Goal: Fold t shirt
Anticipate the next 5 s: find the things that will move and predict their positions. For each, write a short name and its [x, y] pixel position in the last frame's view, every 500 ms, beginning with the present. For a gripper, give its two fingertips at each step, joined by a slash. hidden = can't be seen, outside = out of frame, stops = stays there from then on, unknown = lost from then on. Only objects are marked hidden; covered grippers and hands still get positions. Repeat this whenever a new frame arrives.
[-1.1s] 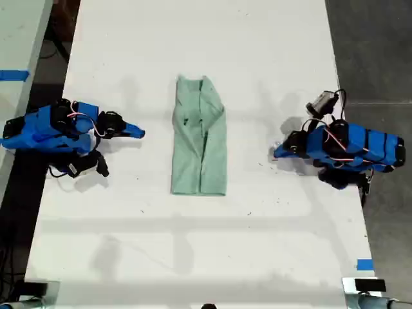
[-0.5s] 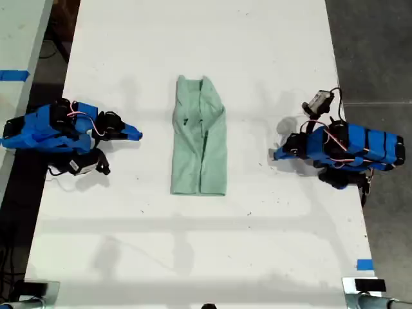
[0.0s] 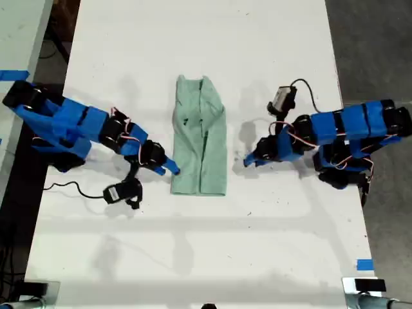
green t-shirt: [200, 138] [198, 138] [198, 140] [198, 125] [198, 115] stops
robot's left gripper: [169, 175]/[177, 175] [179, 192]/[183, 193] [183, 193]/[184, 193] [191, 140]/[192, 140] [171, 88]/[186, 83] [135, 43]/[135, 43] [131, 128]/[131, 127] [141, 148]/[143, 147] stops
robot's right gripper: [252, 162]/[258, 163] [223, 179]/[234, 179] [222, 184]/[224, 184] [216, 130]/[218, 131] [237, 80]/[254, 88] [264, 81]/[267, 82] [274, 140]/[275, 140] [276, 158]/[282, 160] stops

